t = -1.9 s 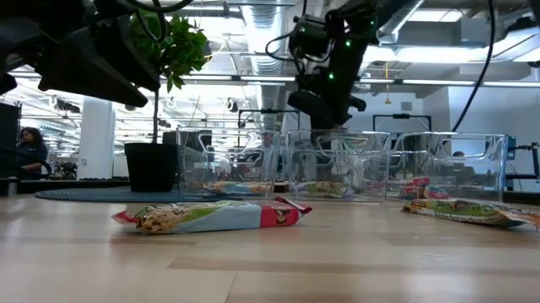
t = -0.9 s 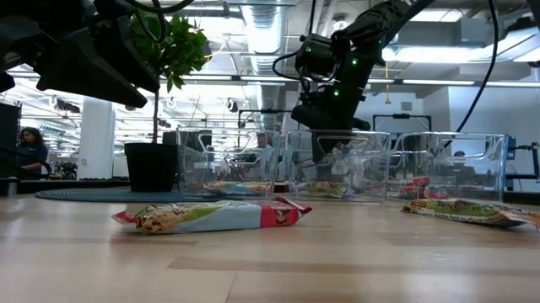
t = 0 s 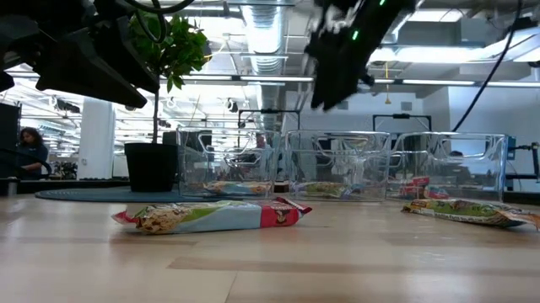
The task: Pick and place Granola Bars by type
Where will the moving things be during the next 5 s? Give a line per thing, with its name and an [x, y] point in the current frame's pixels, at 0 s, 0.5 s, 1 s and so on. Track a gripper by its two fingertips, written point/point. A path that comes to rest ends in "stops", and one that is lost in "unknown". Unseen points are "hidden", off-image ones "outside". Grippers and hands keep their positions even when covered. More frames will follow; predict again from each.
robot's left gripper: [160, 91]/[147, 104] [160, 91]/[147, 104] [149, 107]/[129, 117] [56, 146]/outside outside outside outside outside outside outside outside
robot's right gripper: [312, 110]/[322, 112] [329, 58]/[326, 63] [361, 97]/[356, 95] [403, 114]/[400, 111] [424, 110]/[420, 109] [419, 108]/[417, 107] [419, 108]/[416, 107] [418, 108]/[415, 107] [400, 110]/[398, 108] stops

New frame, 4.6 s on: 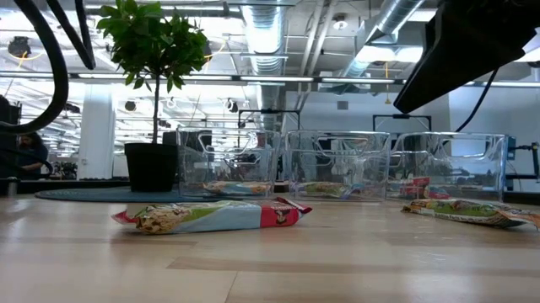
orange and green granola bar: hidden hidden hidden hidden [216, 85] [240, 115] [245, 134] [241, 169] [240, 179] stops
robot's left gripper: outside outside [34, 180]/outside [172, 43]/[168, 53] [218, 85]/[218, 96] [243, 118]/[244, 125] [244, 133]/[246, 139] [235, 131]/[237, 141] [227, 77]/[226, 80] [189, 45]/[183, 49] [161, 44]/[155, 51]
robot's right gripper: [399, 110]/[397, 108] [399, 110]/[397, 108] [399, 110]/[397, 108] [398, 109]/[396, 107] [398, 109]/[395, 107] [398, 109]/[395, 107] [398, 109]/[395, 107] [398, 109]/[395, 107] [375, 94]/[369, 92] [321, 87]/[311, 89] [299, 107]/[290, 107]

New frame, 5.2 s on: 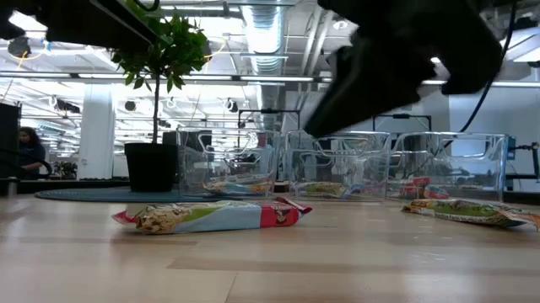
red and blue granola bar: [213, 216] [213, 216] [213, 216] [213, 216] [214, 215] [216, 208] [237, 161] [299, 68] [385, 54] [404, 94] [428, 118]
robot's right gripper: [315, 134]/[309, 131] [253, 120]/[240, 119] [197, 175]/[185, 171] [215, 222]/[201, 209] [220, 226]/[214, 219] [217, 219]/[212, 213] [231, 177]/[228, 171] [291, 67]/[292, 65] [374, 61]/[379, 59] [394, 99]/[400, 95] [420, 122]/[426, 120]

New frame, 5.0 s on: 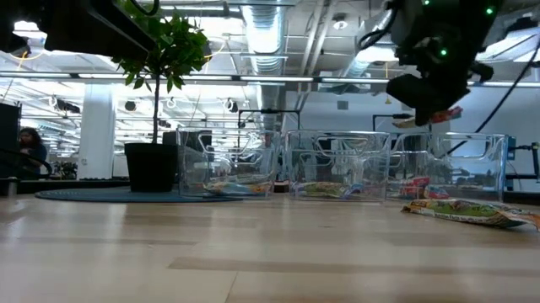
red and blue granola bar: [428, 118] [426, 141] [425, 164] [425, 187] [424, 192] stops
orange, green and blue granola bar: [474, 213] [474, 213] [474, 213] [474, 213] [474, 213] [474, 213] [474, 213] [474, 213] [470, 213] [465, 214] [439, 219]
robot's left gripper: [157, 46]/[150, 55] [158, 44]/[153, 53] [158, 44]/[152, 53] [158, 44]/[152, 53] [172, 45]/[162, 50] [279, 44]/[264, 58] [406, 103]/[401, 118] [474, 157]/[470, 179] [487, 190]/[484, 214] [445, 215]/[441, 231] [395, 249]/[377, 269]
robot's right gripper: [420, 122]/[426, 120] [418, 145]/[424, 144] [415, 150]/[424, 148] [405, 142]/[421, 138] [388, 109]/[398, 107] [414, 73]/[416, 71] [470, 12]/[466, 13] outside stops

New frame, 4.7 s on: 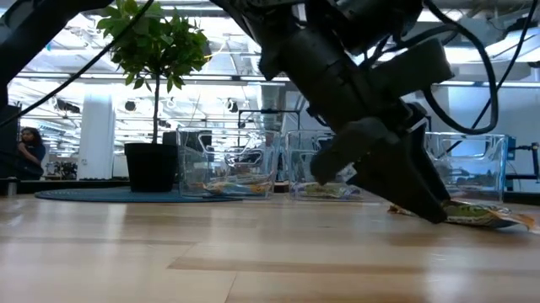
orange, green and blue granola bar: [463, 214] [420, 220] [391, 222] [391, 222] [391, 222] [391, 223] [392, 222] [394, 218] [388, 218] [373, 218] [359, 215]
robot's left gripper: [438, 226]/[430, 244] [372, 229]/[349, 251] [364, 211]/[335, 235] [374, 170]/[346, 190] [403, 172]/[377, 186] [405, 178]/[367, 193] [413, 223]/[370, 248] [392, 228]/[357, 249] [374, 232]/[342, 252] [363, 240]/[346, 250] [355, 222]/[338, 231]
robot's right gripper: outside outside outside outside outside outside outside [487, 5]/[481, 8] [482, 8]/[476, 11] stops

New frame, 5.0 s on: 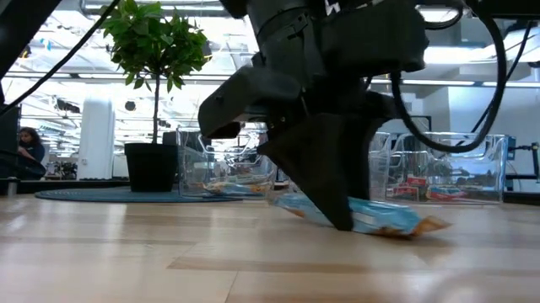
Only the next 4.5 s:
orange, green and blue granola bar: [359, 215] [340, 189] [313, 161] [270, 87] [236, 25] [226, 36] [233, 90] [235, 125] [236, 160] [236, 179]
robot's left gripper: [355, 222]/[338, 231] [351, 188]/[336, 202] [318, 154]/[303, 169] [257, 108]/[244, 121] [249, 0]/[251, 8] [224, 48]/[230, 53] [230, 98]/[236, 102] [233, 137]/[239, 141] [237, 139]/[244, 144] [240, 135]/[246, 142]
robot's right gripper: [482, 8]/[476, 11] [482, 8]/[476, 11] [482, 8]/[476, 11] [482, 8]/[476, 11] [482, 8]/[476, 11] [482, 8]/[476, 11] [461, 30]/[457, 32] [446, 46]/[444, 46] stops

